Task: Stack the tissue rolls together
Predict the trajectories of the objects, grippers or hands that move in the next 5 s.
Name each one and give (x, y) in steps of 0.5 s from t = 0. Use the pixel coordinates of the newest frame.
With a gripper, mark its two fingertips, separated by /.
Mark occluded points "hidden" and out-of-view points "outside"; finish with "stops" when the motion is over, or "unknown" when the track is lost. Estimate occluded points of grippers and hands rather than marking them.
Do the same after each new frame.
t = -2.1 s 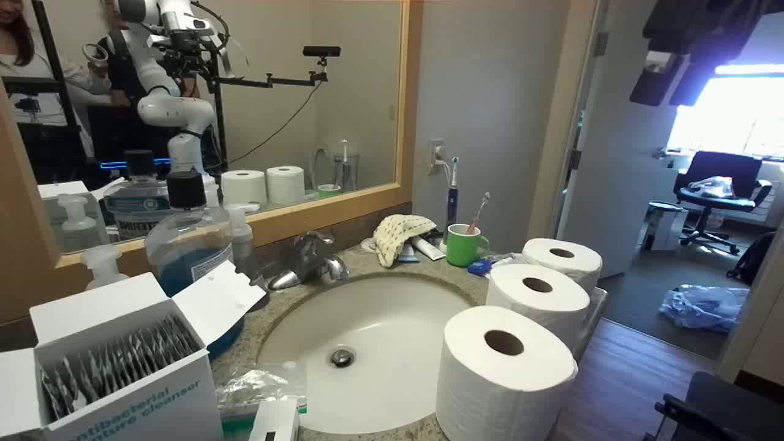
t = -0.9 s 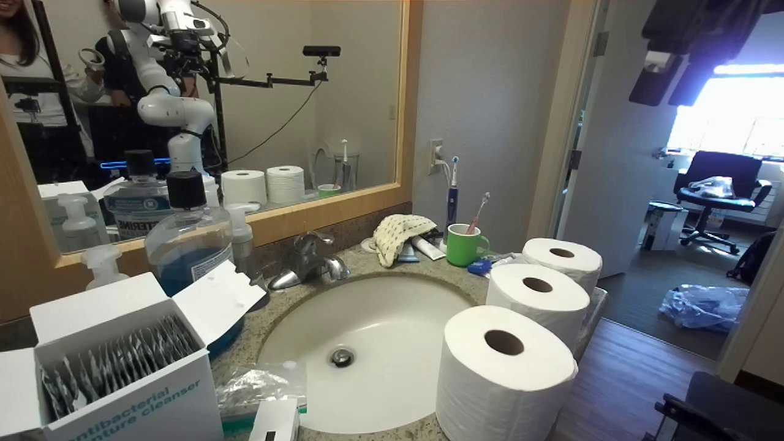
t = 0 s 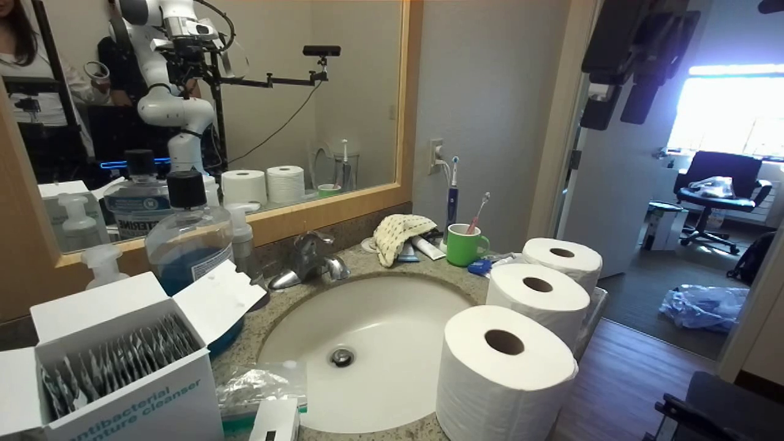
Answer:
gripper: (627, 122)/(592, 127) (617, 137)/(586, 148) (605, 166)/(581, 180) (591, 189)/(570, 202) (591, 209)/(571, 226) (563, 226)/(540, 246) (554, 237)/(528, 257) (551, 232)/(525, 251) (551, 240)/(526, 260) (545, 256)/(519, 278) (535, 282)/(509, 308)

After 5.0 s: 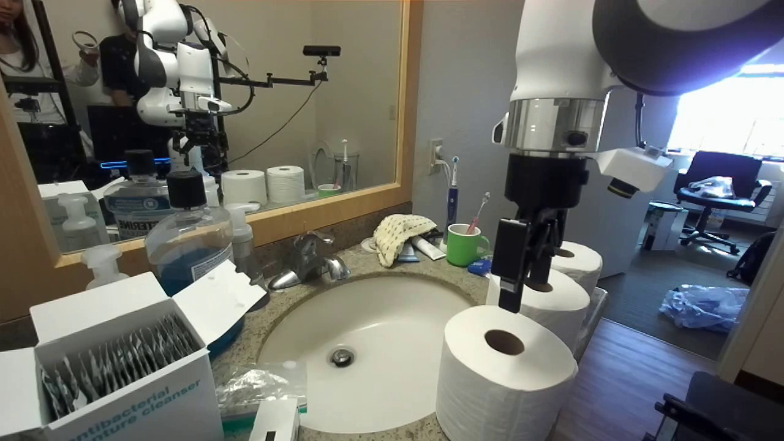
white toilet paper roll: (502, 382) (502, 382) (502, 382) (502, 382) (502, 382) (502, 382) (502, 382) (489, 377) (474, 371) (478, 317) (489, 267)
gripper: (535, 282)/(509, 308) (542, 308)/(517, 337) (538, 321)/(513, 353) (535, 320)/(510, 351) (532, 313)/(506, 341) (522, 322)/(498, 350) (519, 331)/(496, 358) (513, 344)/(501, 358) (490, 333)/(479, 348) (485, 277)/(473, 291) (504, 236)/(491, 244)

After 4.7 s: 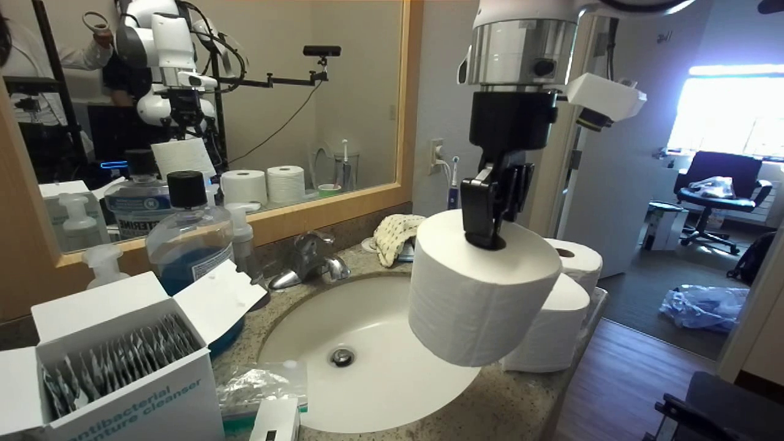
white toilet paper roll: (481, 288) (496, 249) (518, 247) (539, 248) (560, 244) (554, 243) (548, 241) (540, 243) stops
gripper: (494, 252)/(482, 263) (513, 223)/(500, 229) (532, 213)/(519, 216) (559, 229)/(545, 233) (580, 225)/(566, 226) (575, 225)/(561, 227) (568, 223)/(555, 224) (558, 225)/(545, 226) stops

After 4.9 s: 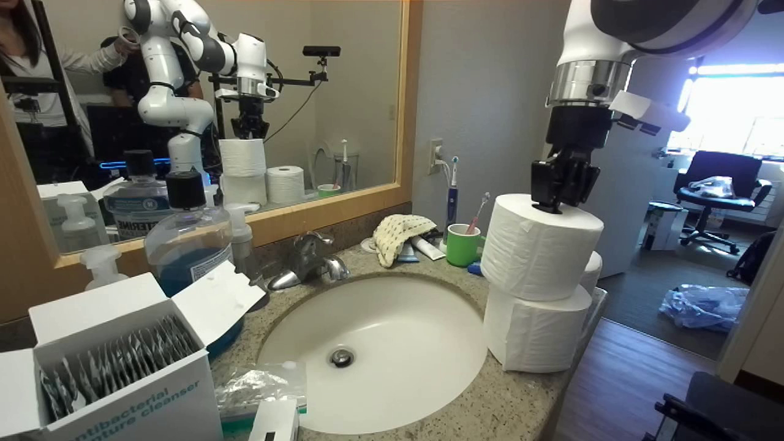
white toilet paper roll: (540, 247) (541, 249) (543, 250) (541, 250) (554, 240) (567, 250) (573, 256) (572, 251) (568, 244) (562, 246) (560, 253)
gripper: (559, 230)/(546, 231) (565, 231)/(552, 233) (561, 232)/(549, 234) (557, 231)/(545, 233) (571, 219)/(557, 221) (585, 229)/(571, 231) (591, 236)/(577, 238) (591, 233)/(576, 234) (588, 225)/(573, 226) (579, 226)/(565, 227) (580, 235)/(566, 237)

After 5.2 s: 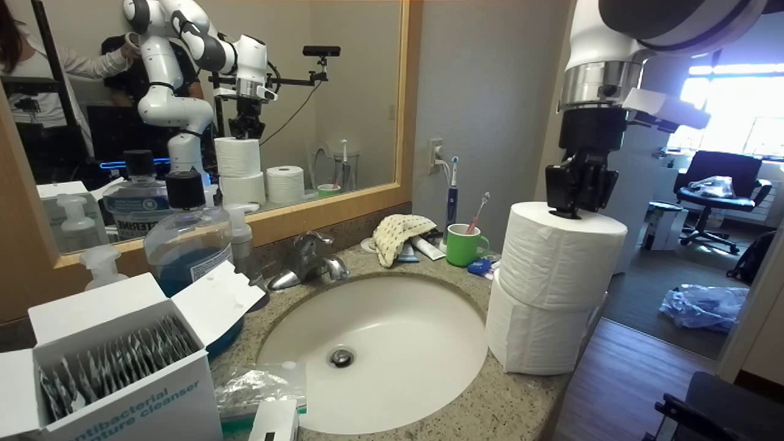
white toilet paper roll: (560, 256) (560, 256) (560, 256) (559, 252) (557, 231) (563, 214) (562, 234) (555, 250) stops
gripper: (579, 237)/(565, 239) (580, 237)/(564, 238) (586, 227)/(554, 230) (576, 218)/(557, 220) (575, 190)/(564, 190) (582, 175)/(571, 175) (580, 196)/(569, 196) (574, 214)/(563, 215) (570, 220)/(559, 220) (571, 220)/(560, 220) (578, 220)/(559, 219)

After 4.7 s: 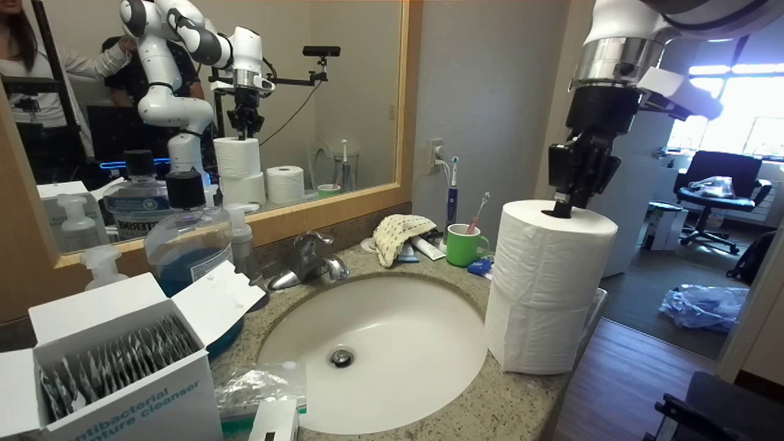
gripper: (572, 220)/(560, 220) (584, 216)/(557, 214) (582, 195)/(561, 192) (599, 151)/(571, 142) (580, 138)/(551, 131) (537, 142)/(512, 153) (548, 146)/(526, 156) (559, 171)/(538, 177) (564, 203)/(541, 207) (580, 216)/(556, 218) (599, 228)/(572, 231)

